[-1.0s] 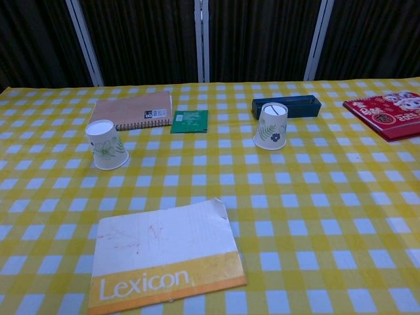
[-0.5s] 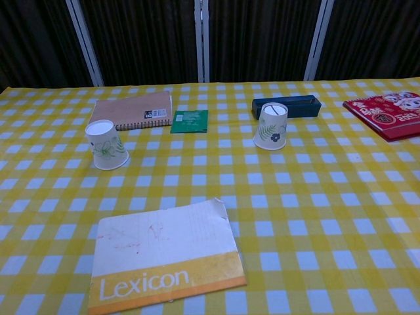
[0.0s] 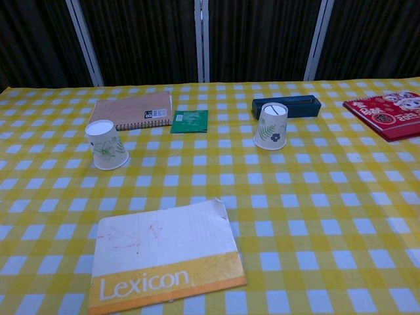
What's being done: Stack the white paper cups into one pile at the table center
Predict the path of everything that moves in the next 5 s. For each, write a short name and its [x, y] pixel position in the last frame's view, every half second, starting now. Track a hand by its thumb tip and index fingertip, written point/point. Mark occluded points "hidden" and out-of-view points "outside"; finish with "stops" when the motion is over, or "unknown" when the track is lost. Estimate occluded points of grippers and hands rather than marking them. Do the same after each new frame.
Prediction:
white paper cup with blue flower: hidden hidden hidden [383, 114] [310, 83] [286, 90] [272, 112] [272, 118] stops
left robot hand: outside outside outside outside outside outside outside outside outside [41, 134]/[85, 73] [74, 139]/[108, 96]
right robot hand: outside outside outside [400, 109]/[379, 86] [314, 81]/[304, 56] [289, 88]/[280, 62] [291, 88]/[267, 47] [323, 75]/[290, 8] outside outside outside

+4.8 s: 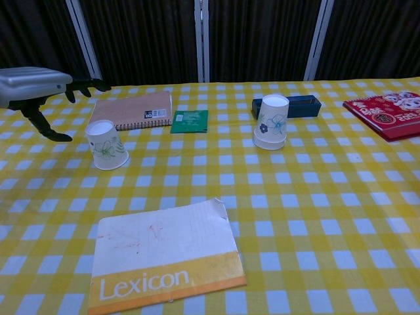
white paper cup with green flower: [106, 145] [105, 146] [113, 125] [162, 84] [228, 65] [266, 68] [278, 77] [277, 94] [272, 116] stops
left robot hand: [70, 139]/[109, 89] [81, 138]/[106, 111] [92, 117]/[113, 97] [142, 73]/[164, 52] [212, 52]/[233, 33] [254, 54]/[274, 36] [268, 62]/[288, 46] [271, 69]/[297, 43] [237, 53]/[274, 14] [139, 43]/[169, 2] [29, 79]/[46, 8]

